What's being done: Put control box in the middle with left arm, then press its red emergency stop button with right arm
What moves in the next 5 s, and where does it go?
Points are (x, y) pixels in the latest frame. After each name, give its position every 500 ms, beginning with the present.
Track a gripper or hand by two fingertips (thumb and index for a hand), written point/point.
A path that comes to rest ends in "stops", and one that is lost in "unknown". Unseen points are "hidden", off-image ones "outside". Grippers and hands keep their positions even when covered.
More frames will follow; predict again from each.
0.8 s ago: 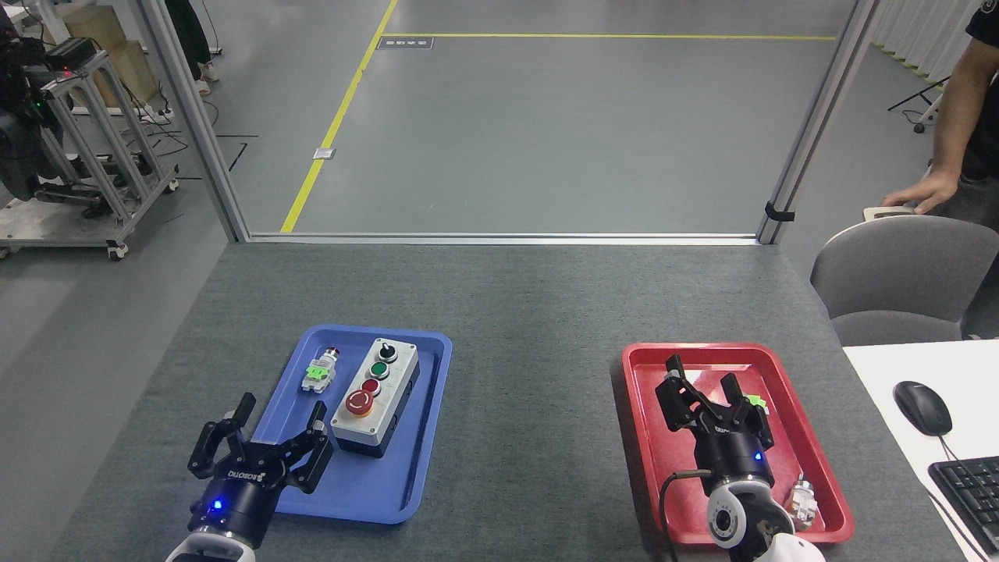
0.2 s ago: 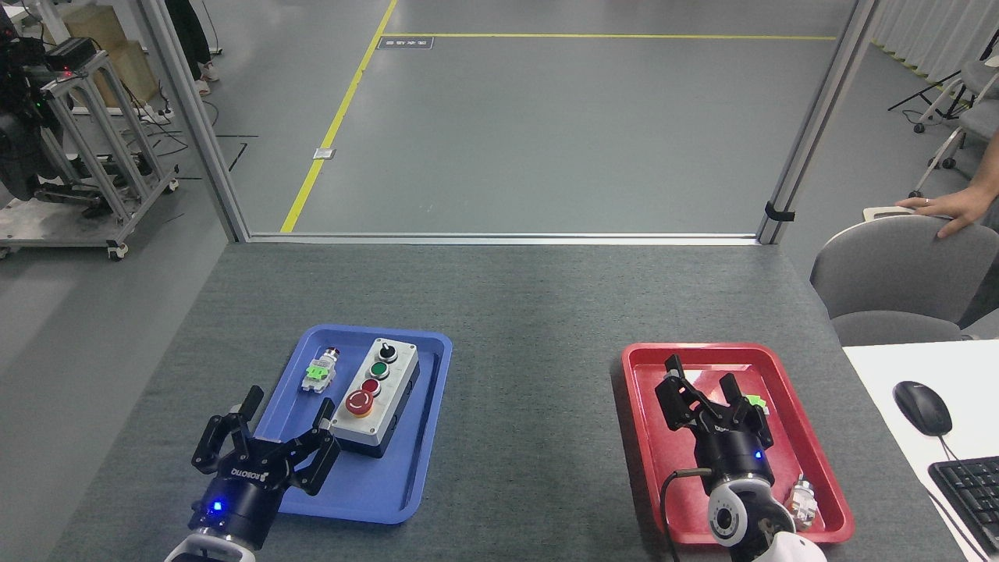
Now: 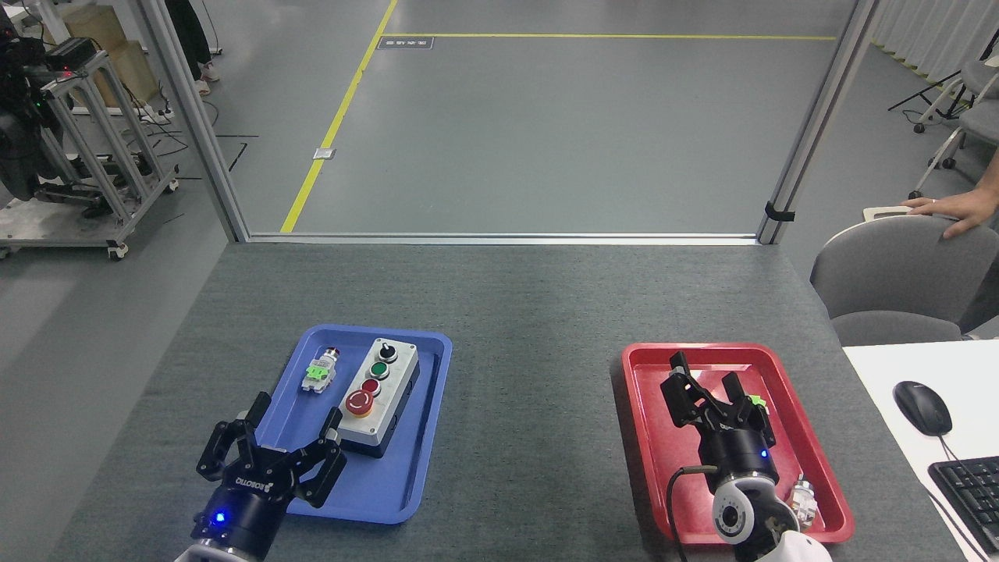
grey control box with buttons: (376, 395) (376, 395) (376, 395) (376, 395) (378, 395) (388, 378) (412, 342) (510, 388) (548, 418) (545, 427) (545, 429)
human hand on the left: (943, 237)/(899, 203) outside outside outside outside outside outside (979, 181)/(965, 183) (961, 171)/(945, 172) (935, 163)/(919, 163) (913, 172)/(893, 172)
robot's left gripper: (275, 395)/(339, 410) (353, 406)/(410, 421) (345, 398)/(401, 411) (342, 400)/(396, 412) (348, 402)/(401, 413) (387, 402)/(387, 402) (410, 349)/(410, 349) (538, 396)/(538, 396) (528, 415)/(571, 439) (493, 406)/(552, 431) (372, 349)/(438, 363)
robot's right gripper: (724, 371)/(676, 354) (726, 372)/(681, 353) (725, 373)/(680, 353) (722, 373)/(677, 353) (726, 367)/(680, 348) (734, 362)/(688, 343) (741, 360)/(694, 341) (742, 360)/(695, 341) (743, 359)/(696, 341) (738, 354)/(700, 339) (653, 319)/(653, 319)

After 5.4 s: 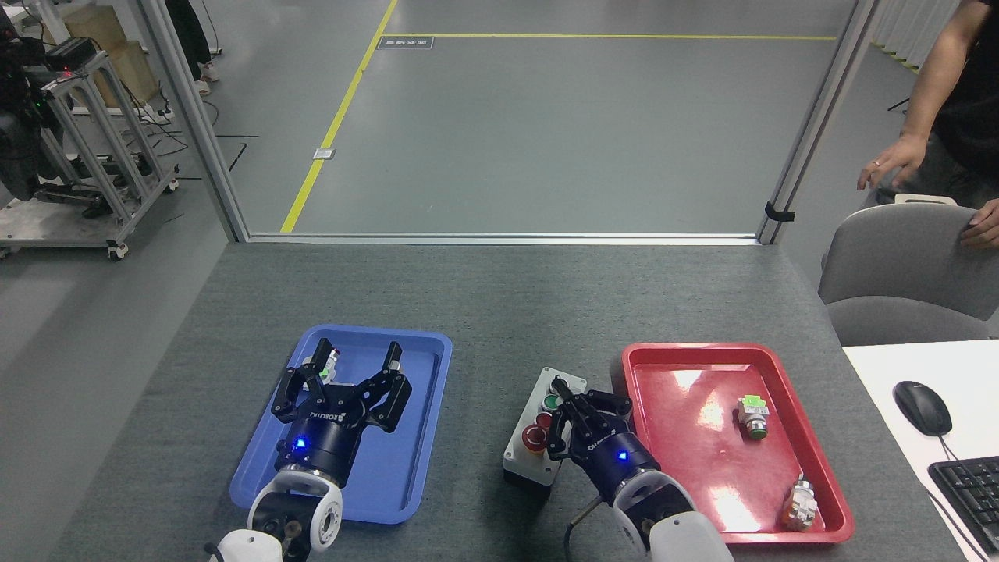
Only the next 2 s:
human hand on the left: (894, 186)/(869, 186) (922, 198)/(903, 204) (943, 210)/(929, 223) stops
robot's left gripper: (332, 341)/(395, 344) (323, 347)/(386, 349) (324, 361)/(387, 367) (304, 379)/(367, 383) (307, 423)/(369, 426)
robot's right gripper: (552, 387)/(552, 387) (532, 408)/(532, 408) (533, 415)/(512, 429) (696, 304)/(635, 306) (737, 382)/(673, 377)

